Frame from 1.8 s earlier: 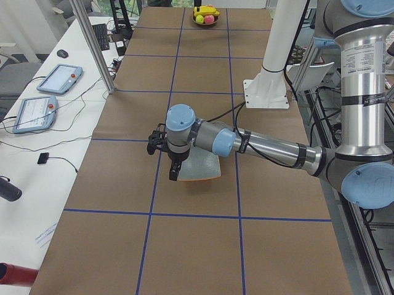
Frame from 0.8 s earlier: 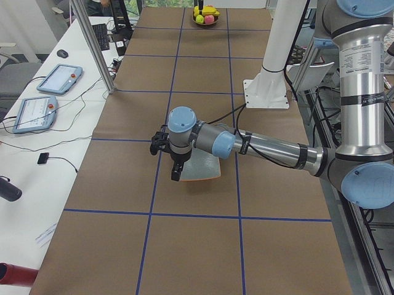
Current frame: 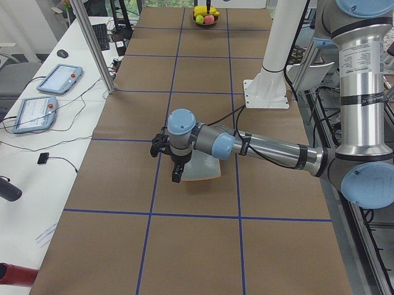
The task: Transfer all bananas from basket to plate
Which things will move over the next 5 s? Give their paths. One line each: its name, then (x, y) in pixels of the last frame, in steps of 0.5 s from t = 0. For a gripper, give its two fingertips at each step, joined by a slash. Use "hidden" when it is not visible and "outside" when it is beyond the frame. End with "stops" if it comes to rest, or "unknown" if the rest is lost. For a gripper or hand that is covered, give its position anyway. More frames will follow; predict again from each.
yellow banana: (204, 9) (204, 9) (204, 9) (204, 9) (201, 6) (191, 4) (179, 20) hidden hidden hidden hidden
robot's left gripper: (178, 180)/(184, 161) (178, 180)/(184, 161) (178, 180)/(184, 161) (178, 179)/(184, 161) (178, 179)/(184, 160) (175, 168)/(182, 151) (168, 128)/(172, 112) (172, 98)/(175, 84) (174, 90)/(174, 77) (175, 81)/(174, 69) (173, 77)/(171, 64)
robot's right gripper: (208, 12)/(208, 5) (210, 13)/(210, 6) (210, 13)/(211, 6) (211, 13)/(211, 8) (208, 9)/(208, 6) (198, 4)/(198, 1) (187, 19)/(186, 17) (184, 39)/(182, 37) (189, 53)/(187, 50) (193, 63)/(191, 59) (194, 66)/(191, 63)

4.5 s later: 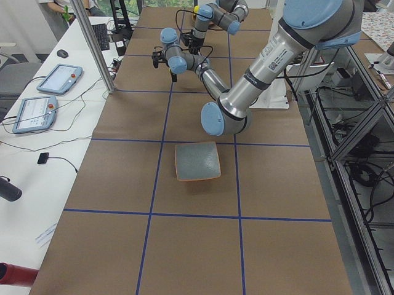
yellow banana: hidden hidden (182, 69) (183, 74) (184, 82) (186, 90) (189, 106) (193, 131) (196, 149) (195, 155) (195, 161)
robot's left gripper: (175, 81)/(174, 69) (173, 77)/(171, 64) (178, 76)/(175, 63) (180, 74)/(177, 64) (181, 72)/(179, 67) (182, 83)/(181, 78) (184, 112)/(183, 106) (188, 142)/(189, 135) (189, 154)/(190, 147) (189, 159)/(189, 148) (186, 159)/(187, 143)
robot's right gripper: (193, 63)/(191, 60) (194, 66)/(191, 63) (194, 67)/(191, 63) (194, 67)/(191, 63) (194, 67)/(191, 62) (197, 59)/(192, 50) (193, 50)/(190, 41) (190, 45)/(188, 36) (190, 45)/(188, 36) (189, 44)/(187, 35) (187, 40)/(186, 31)

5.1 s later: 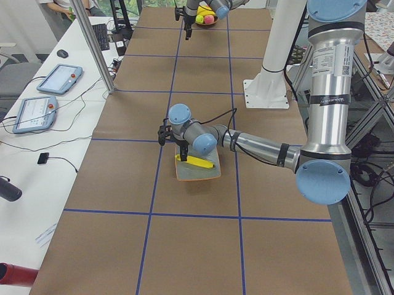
robot's right gripper: (187, 39)/(185, 30) (186, 27)/(185, 19) (193, 15)/(193, 9) (197, 5)/outside (197, 4)/outside (198, 6)/(199, 3) stops

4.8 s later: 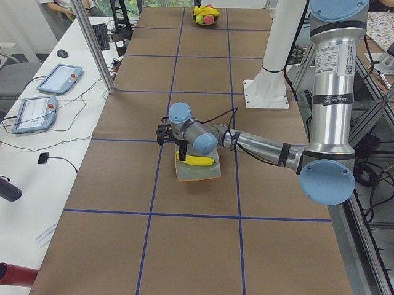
curved yellow banana: (206, 10) (205, 10) (205, 9) (204, 7) (203, 3) (199, 4) (193, 10) (188, 15) (185, 30) (186, 43) (190, 51)
robot's left gripper: (183, 158)/(184, 142) (183, 158)/(184, 142) (183, 158)/(184, 141) (183, 156)/(184, 139) (183, 156)/(184, 139) (183, 154)/(183, 138) (177, 142)/(178, 125) (168, 120)/(170, 104) (172, 97)/(175, 82) (177, 85)/(181, 70) (188, 75)/(193, 61)
robot's right gripper: (199, 6)/(200, 4) (200, 6)/(201, 4) (200, 7)/(201, 5) (197, 4)/(198, 3) outside outside outside (181, 9)/(181, 8) (177, 24)/(178, 23) (179, 42)/(181, 41) (181, 48)/(183, 47)

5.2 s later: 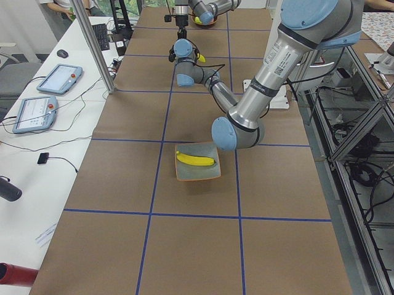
curved yellow banana: (191, 55) (192, 56) (193, 58) (194, 60) (196, 60) (189, 74) (179, 89) (169, 100) (158, 110) (157, 120) (159, 130)
robot's left gripper: (191, 73)/(196, 59) (198, 66)/(204, 52) (199, 66)/(205, 52) (200, 64)/(204, 52) (202, 61)/(203, 56) (198, 69)/(200, 63) (186, 91)/(187, 85) (177, 102)/(179, 96) (164, 114)/(166, 108) (160, 128)/(162, 123) (164, 137)/(167, 133)

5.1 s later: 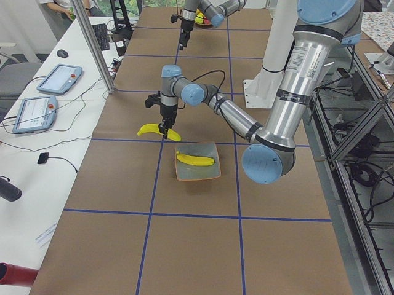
curved yellow banana: (159, 131) (172, 137) (185, 142) (198, 148) (198, 151) (199, 153) stops
robot's left gripper: (166, 138)/(169, 135) (185, 147)/(188, 144) (199, 149)/(202, 147) (205, 153)/(207, 151) (205, 154)/(208, 152) (202, 151)/(210, 147) (196, 136)/(204, 129) (190, 119)/(196, 110) (183, 114)/(187, 102) (179, 118)/(184, 105) (179, 119)/(184, 106)
robot's right gripper: (181, 50)/(185, 47) (181, 50)/(185, 47) (181, 50)/(185, 47) (181, 50)/(185, 47) (181, 50)/(185, 47) (181, 50)/(185, 47) (181, 46)/(185, 43) (180, 36)/(184, 32) (185, 20)/(187, 15) (190, 10)/(191, 5) (194, 7)/(195, 3)

